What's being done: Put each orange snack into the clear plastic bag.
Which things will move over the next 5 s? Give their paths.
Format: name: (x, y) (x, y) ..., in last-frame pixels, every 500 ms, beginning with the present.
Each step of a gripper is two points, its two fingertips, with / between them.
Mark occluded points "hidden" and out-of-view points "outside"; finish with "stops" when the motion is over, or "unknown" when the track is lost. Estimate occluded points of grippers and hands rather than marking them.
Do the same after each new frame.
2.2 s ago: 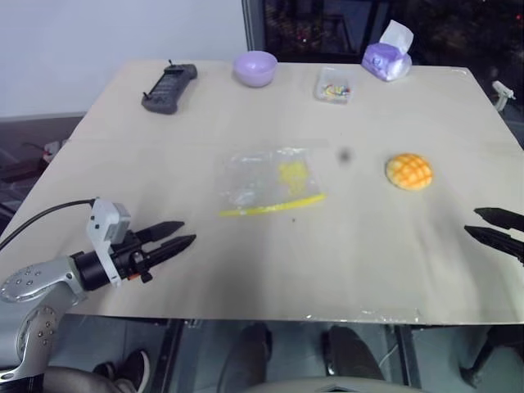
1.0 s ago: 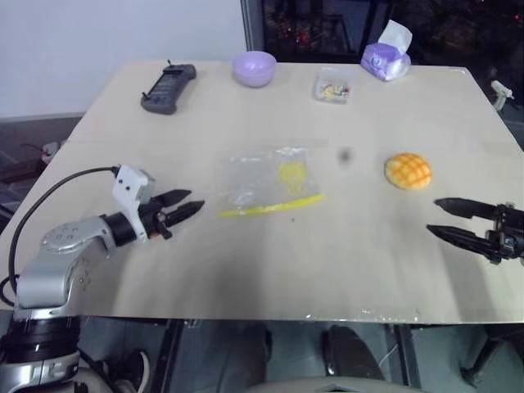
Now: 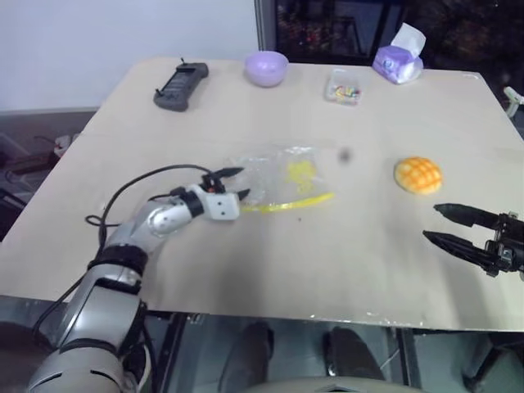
clear plastic bag with yellow zipper: (277, 179) (275, 176) (295, 175) (303, 176) (306, 177) (311, 178) (315, 178) (323, 180) (345, 189) (346, 209) (342, 209)
round orange bun: (418, 175) (415, 174) (420, 176) (420, 176) (418, 176) (420, 177) (425, 178) (428, 179) (424, 178) (414, 173) (412, 172)
left gripper: (244, 169)/(251, 190) (215, 146)/(225, 177) (246, 147)/(246, 175) (260, 153)/(258, 174) (265, 160)/(264, 172) (269, 155)/(267, 169) (273, 139)/(269, 169) (292, 152)/(285, 185) (311, 165)/(305, 194) (315, 180)/(313, 188) (313, 181)/(311, 185)
right gripper: (433, 206)/(423, 233) (442, 212)/(430, 237) (444, 208)/(431, 233) (445, 207)/(432, 232) (445, 208)/(432, 232) (445, 209)/(432, 232) (445, 210)/(431, 234) (444, 210)/(430, 234) (441, 211)/(427, 234) (434, 207)/(419, 230) (402, 207)/(388, 231)

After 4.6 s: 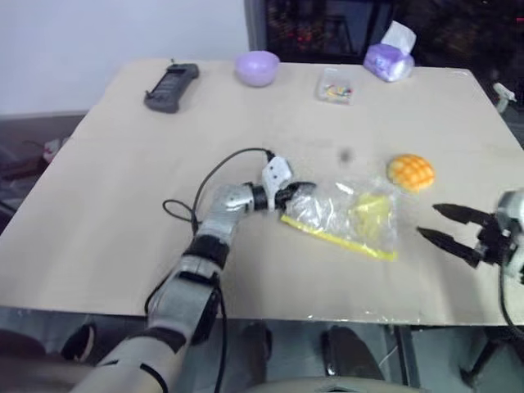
clear plastic bag with yellow zipper: (346, 214) (341, 208) (337, 201) (334, 194) (332, 186) (327, 176) (320, 169) (314, 166) (310, 165) stops
left gripper: (316, 184)/(314, 188) (312, 180)/(311, 184) (308, 176)/(307, 180) (300, 173)/(300, 179) (290, 169)/(292, 177) (270, 155)/(277, 164) (283, 159)/(288, 173) (294, 176)/(296, 191) (291, 181)/(293, 193) (292, 182)/(293, 189) (293, 182)/(293, 186)
right gripper: (432, 205)/(417, 228) (395, 208)/(381, 232) (357, 210)/(345, 235) (365, 208)/(357, 224) (371, 199)/(368, 206) (370, 185)/(369, 189) (360, 182)/(359, 187) (352, 184)/(351, 188) (349, 182)/(348, 186) (347, 181)/(346, 185) (343, 180)/(342, 184)

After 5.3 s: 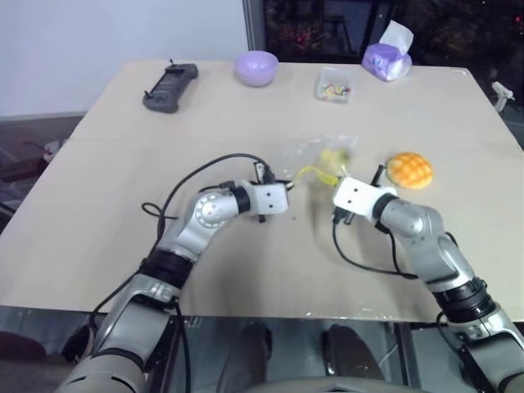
clear plastic bag with yellow zipper: (313, 160) (311, 169) (311, 169) (316, 170) (319, 171) (320, 172) (320, 168) (319, 172) (316, 170) (312, 169) (313, 165)
left gripper: (292, 181)/(292, 185) (294, 182)/(294, 186) (295, 183)/(295, 187) (298, 184)/(298, 188) (301, 185)/(301, 189) (303, 186)/(303, 190) (305, 188)/(304, 192) (306, 191)/(305, 195) (308, 190)/(307, 194) (303, 185)/(302, 190) (302, 182)/(301, 186)
right gripper: (338, 179)/(337, 183) (359, 166)/(345, 201) (337, 173)/(335, 178) (320, 195)/(319, 199) (318, 190)/(317, 194) (321, 191)/(320, 195) (325, 182)/(324, 185) (329, 183)/(329, 188) (319, 167)/(314, 181) (331, 156)/(322, 190) (357, 159)/(352, 183)

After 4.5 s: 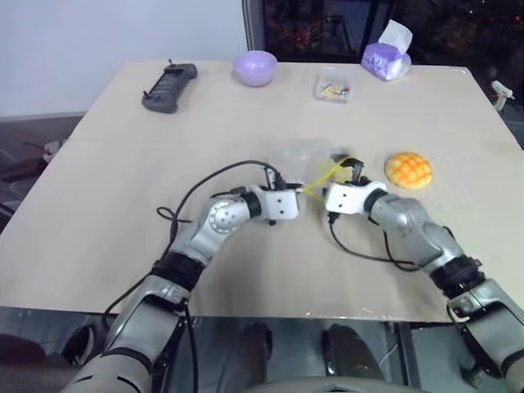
clear plastic bag with yellow zipper: (312, 169) (313, 165) (314, 162) (315, 159) (315, 159) (313, 155) (314, 157) (321, 163) (319, 163) (319, 168) (320, 171)
round orange bun: (409, 170) (410, 171) (411, 171) (405, 173) (368, 177) (355, 184) (350, 176) (342, 172) (334, 169) (324, 172) (319, 176)
left gripper: (303, 185)/(302, 190) (302, 182)/(301, 186) (301, 178)/(300, 182) (300, 175)/(300, 179) (300, 174)/(300, 179) (304, 174)/(304, 179) (308, 177)/(308, 181) (319, 179)/(319, 183) stops
right gripper: (331, 156)/(322, 190) (357, 159)/(352, 183) (383, 163)/(382, 176) (398, 166)/(399, 172) (368, 166)/(362, 175) (356, 173)/(350, 182) (350, 165)/(344, 173) (343, 163)/(338, 172) (336, 162)/(332, 171) (335, 159)/(327, 172) (368, 168)/(356, 185)

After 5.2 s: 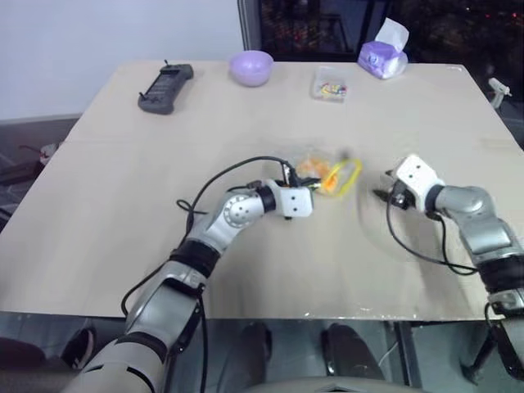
clear plastic bag with yellow zipper: (319, 170) (317, 170) (319, 163) (332, 141) (331, 149) (338, 154) (345, 157) (346, 160) (346, 163) (344, 165) (336, 163)
round orange bun: (317, 175) (317, 174) (320, 166) (330, 143) (332, 156) (335, 162) (339, 162) (341, 165) (341, 168) (339, 170) (334, 167)
left gripper: (321, 179)/(320, 184) (318, 181)/(318, 186) (313, 171)/(313, 175) (308, 124)/(307, 130) (311, 137)/(311, 143) (313, 141)/(312, 148) (315, 142)/(314, 148) (316, 146)/(315, 151) (315, 147)/(314, 152) (313, 147)/(313, 152) (305, 143)/(304, 148)
right gripper: (385, 173)/(373, 192) (364, 166)/(358, 177) (354, 157)/(353, 162) (367, 133)/(365, 142) (352, 140)/(349, 157) (385, 134)/(381, 154) (368, 129)/(365, 150) (322, 136)/(319, 157) (308, 142)/(307, 161) (308, 146)/(308, 159) (321, 147)/(320, 154)

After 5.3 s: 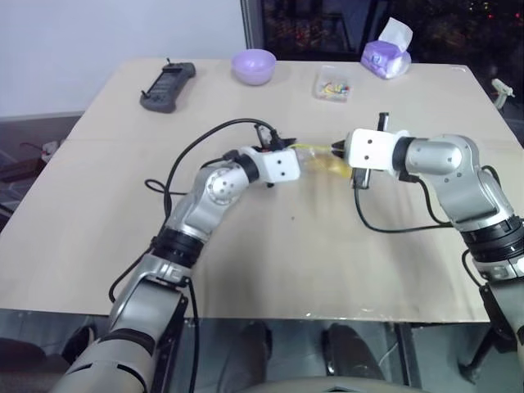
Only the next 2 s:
clear plastic bag with yellow zipper: (329, 159) (329, 157) (324, 141) (317, 182) (315, 190)
round orange bun: (329, 165) (332, 160) (326, 146) (327, 174) (329, 179)
left gripper: (296, 139)/(296, 144) (292, 136)/(291, 141) (288, 116)/(288, 121) (282, 196)/(283, 203) (255, 200)/(263, 217)
right gripper: (332, 145)/(332, 151) (368, 147)/(367, 152) (376, 126)/(375, 132) (375, 196)/(373, 204) (400, 211)/(394, 230)

